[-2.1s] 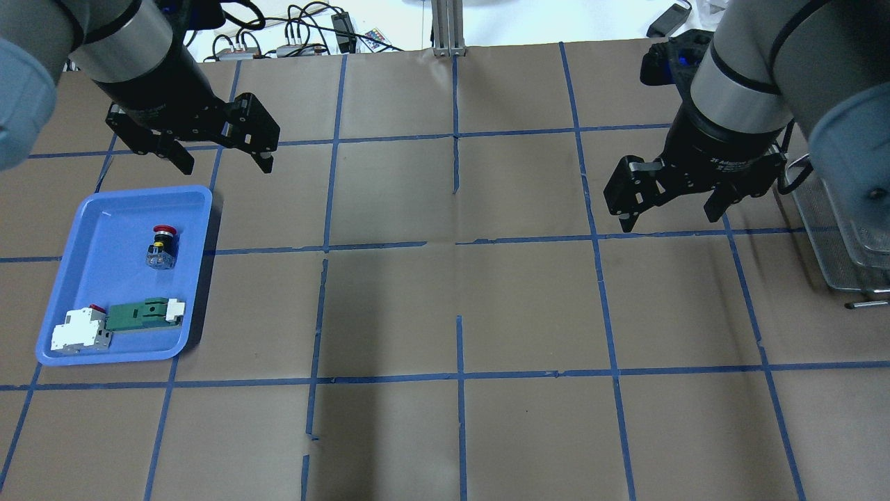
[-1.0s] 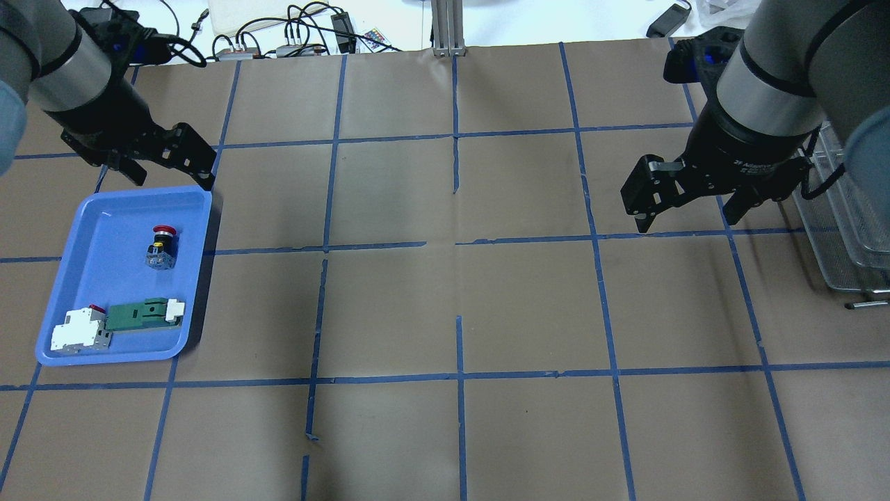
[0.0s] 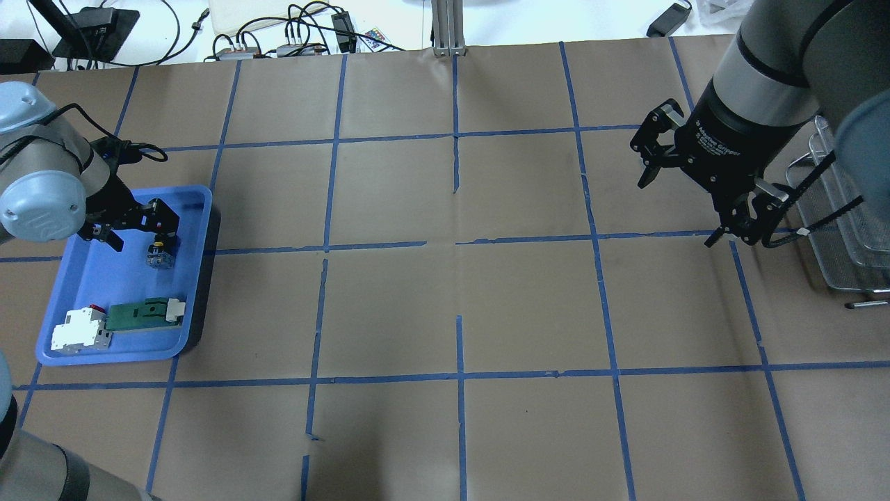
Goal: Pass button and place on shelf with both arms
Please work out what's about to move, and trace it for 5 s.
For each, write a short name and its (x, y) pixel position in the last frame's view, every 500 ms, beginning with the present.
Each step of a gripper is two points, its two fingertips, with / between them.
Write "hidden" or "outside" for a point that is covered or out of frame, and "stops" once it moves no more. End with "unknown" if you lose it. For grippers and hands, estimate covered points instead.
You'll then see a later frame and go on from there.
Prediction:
red-capped push button: (163, 246) (163, 246) (162, 245) (157, 223) (212, 188) (302, 169) (447, 152) (519, 150) (542, 155) (559, 160) (559, 160)
robot's left gripper: (120, 246)/(171, 241) (133, 258)/(178, 253) (148, 259)/(166, 258) (143, 230)/(158, 234) (199, 191)/(206, 203) (326, 157)/(327, 173) (431, 150)/(431, 168) (501, 149)/(502, 169) (535, 158)/(536, 180) stops
robot's right gripper: (649, 186)/(710, 241) (652, 176)/(701, 237) (652, 176)/(697, 240) (653, 180)/(698, 243) (645, 186)/(695, 244) (643, 186)/(702, 237) (664, 154)/(717, 212) (653, 142)/(702, 202) (653, 144)/(725, 183) (644, 132)/(713, 175) (623, 110)/(662, 177)

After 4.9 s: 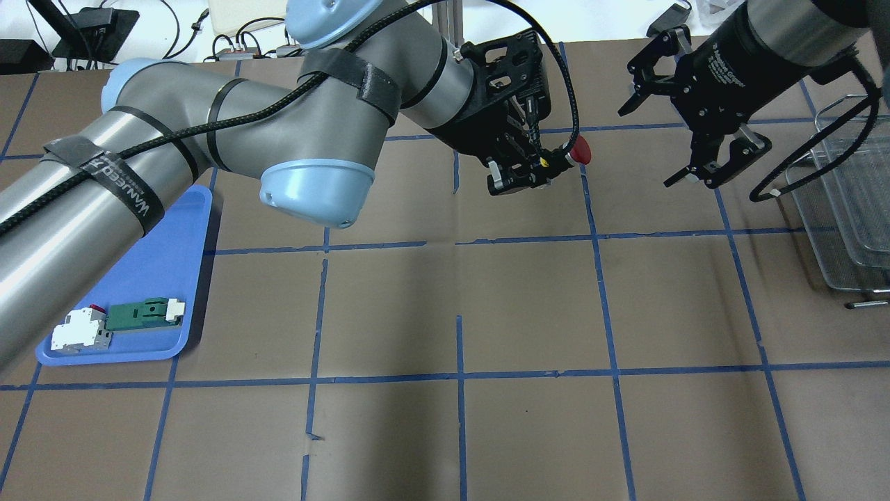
robot's left gripper: (537, 160)/(540, 181) (537, 160)/(540, 181) (537, 158)/(540, 180) (538, 158)/(541, 180) (538, 157)/(541, 179) (538, 157)/(541, 179) (537, 149)/(540, 174) (510, 114)/(519, 176) (389, 108)/(409, 168) (275, 149)/(322, 188) (229, 181)/(299, 190)
robot's right gripper: (630, 114)/(673, 180) (586, 104)/(611, 172) (574, 116)/(594, 182) (573, 125)/(594, 191) (572, 132)/(592, 196) (571, 140)/(587, 192) (567, 151)/(577, 180) (569, 148)/(579, 178) (611, 141)/(624, 170) (769, 149)/(796, 173) outside

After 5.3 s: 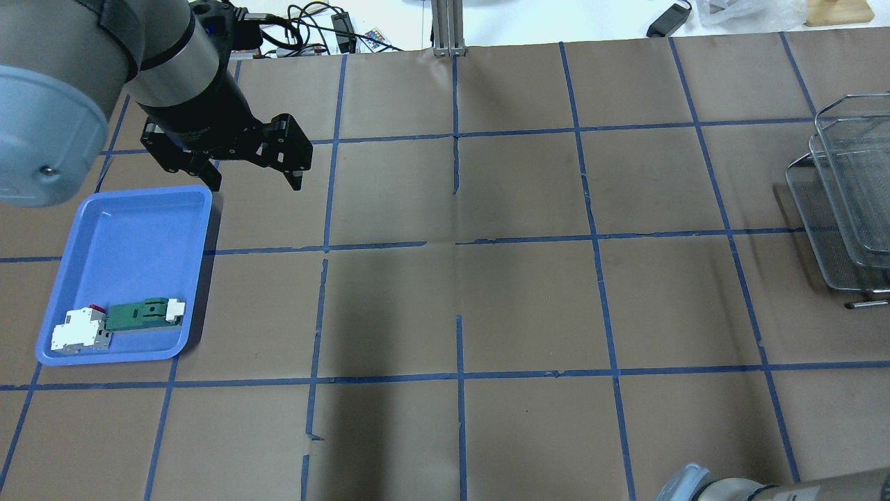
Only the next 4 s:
robot's left gripper: (222, 185)/(296, 183) (223, 182)/(296, 177) (221, 179)/(295, 174) (220, 178)/(293, 172) (219, 177)/(292, 171) (219, 173)/(292, 168) (214, 166)/(287, 160) stops
robot's right gripper: outside outside outside outside (811, 107)/outside (669, 167)/(748, 171) (603, 213)/(682, 217) (622, 202)/(703, 207) (627, 199)/(709, 205)

